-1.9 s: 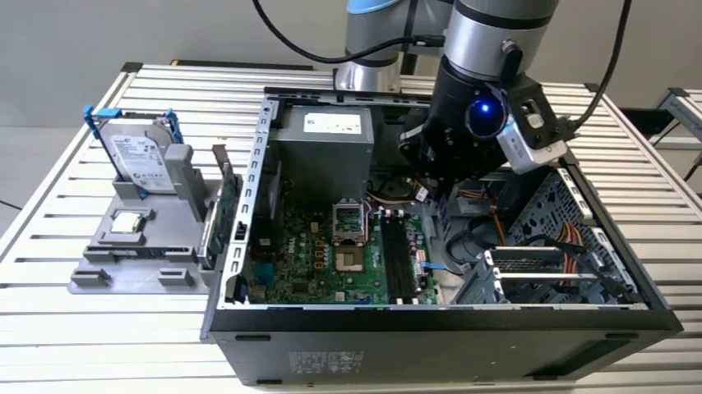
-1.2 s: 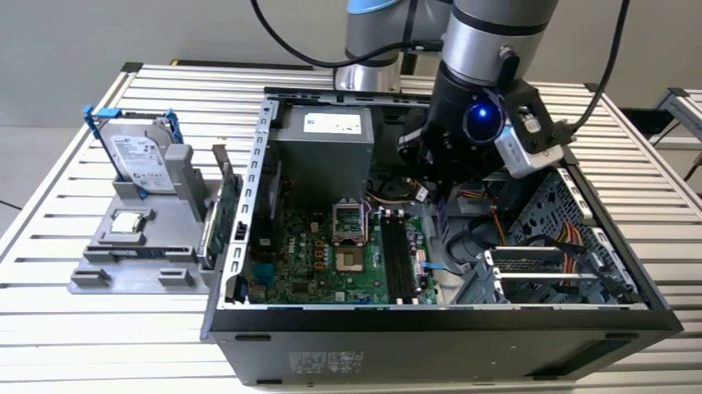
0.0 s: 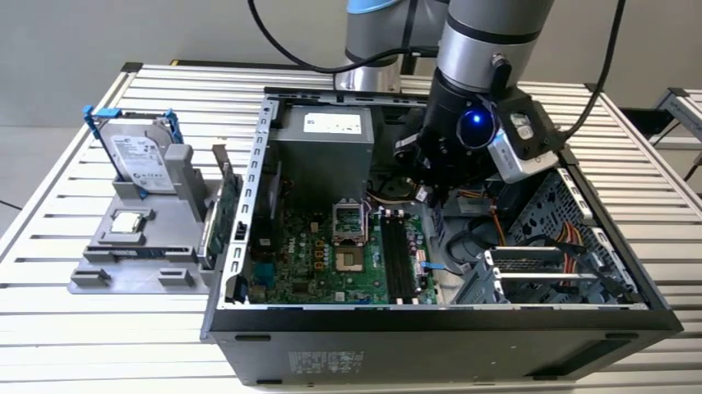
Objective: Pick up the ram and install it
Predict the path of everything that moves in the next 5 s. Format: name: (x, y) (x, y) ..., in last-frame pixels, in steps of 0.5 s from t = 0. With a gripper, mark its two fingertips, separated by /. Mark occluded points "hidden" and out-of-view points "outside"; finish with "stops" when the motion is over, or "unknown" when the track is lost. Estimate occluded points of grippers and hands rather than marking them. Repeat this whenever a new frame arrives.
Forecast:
gripper: (435, 203)/(435, 203) (435, 206)/(435, 206) (435, 206)/(435, 206) (433, 207)/(433, 207) (432, 207)/(432, 207) (431, 208)/(431, 208) (430, 210)/(430, 210) stops

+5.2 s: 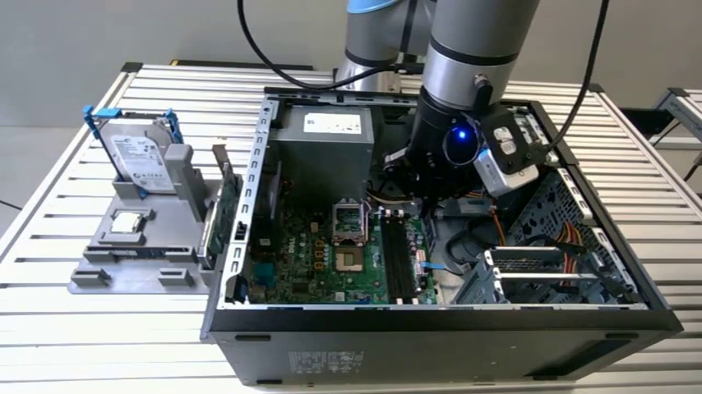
RAM stick: (427, 224) (426, 226) (425, 227) (424, 229) (422, 232) (421, 234) (420, 237) (419, 239) stops
gripper: (426, 213)/(426, 213) (425, 214)/(425, 214) (425, 216)/(425, 216) (424, 219)/(424, 219) (422, 222)/(422, 222) (421, 225)/(421, 225) (420, 228)/(420, 228) (420, 229)/(420, 229) stops

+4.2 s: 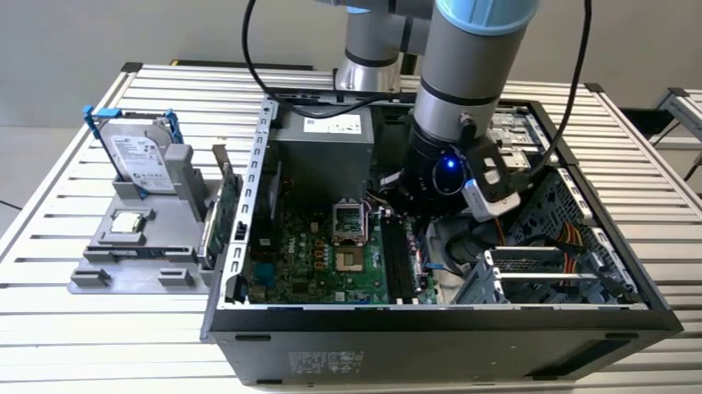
RAM stick: (419, 240) (419, 241) (418, 243) (418, 245) (418, 246) (417, 248) (416, 249) stops
gripper: (419, 230)/(419, 230) (419, 232)/(419, 232) (419, 235)/(419, 235) (419, 237)/(419, 237) (418, 239)/(418, 239) (417, 241)/(417, 241) (416, 244)/(416, 244) (415, 245)/(415, 245) stops

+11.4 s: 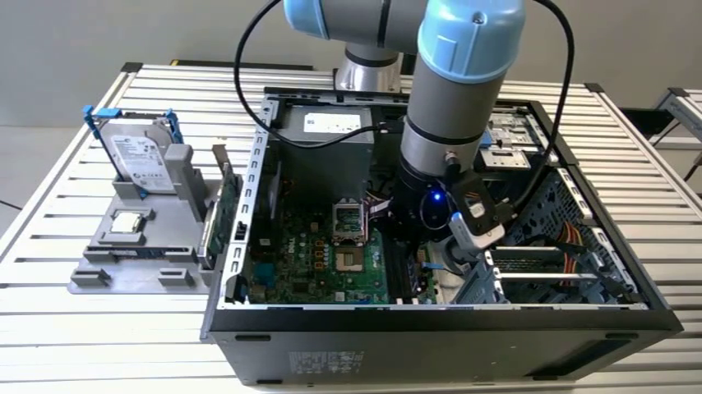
gripper: (409, 253)/(409, 253) (409, 253)/(409, 253) (409, 253)/(409, 253) (409, 253)/(409, 253) (409, 253)/(409, 253) (410, 253)/(410, 253) (409, 254)/(409, 254) (409, 255)/(409, 255) (440, 249)/(380, 250) stops

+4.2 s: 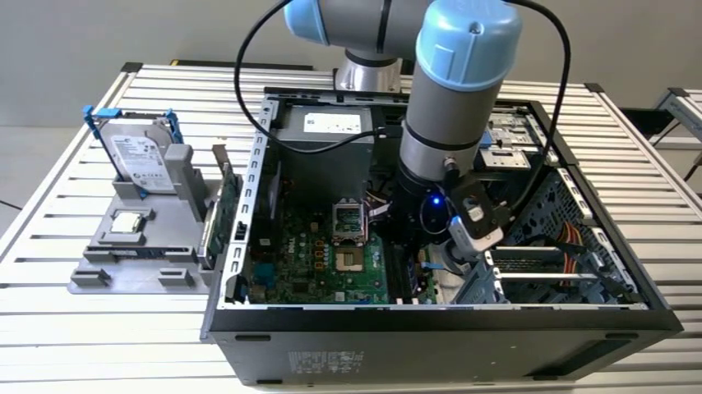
gripper: (440, 250)/(380, 251) (440, 250)/(380, 251) (439, 250)/(380, 251) (439, 250)/(380, 251) (440, 248)/(380, 249) (443, 242)/(382, 243) (447, 235)/(384, 236) (449, 231)/(385, 232) (415, 238)/(415, 238) stops

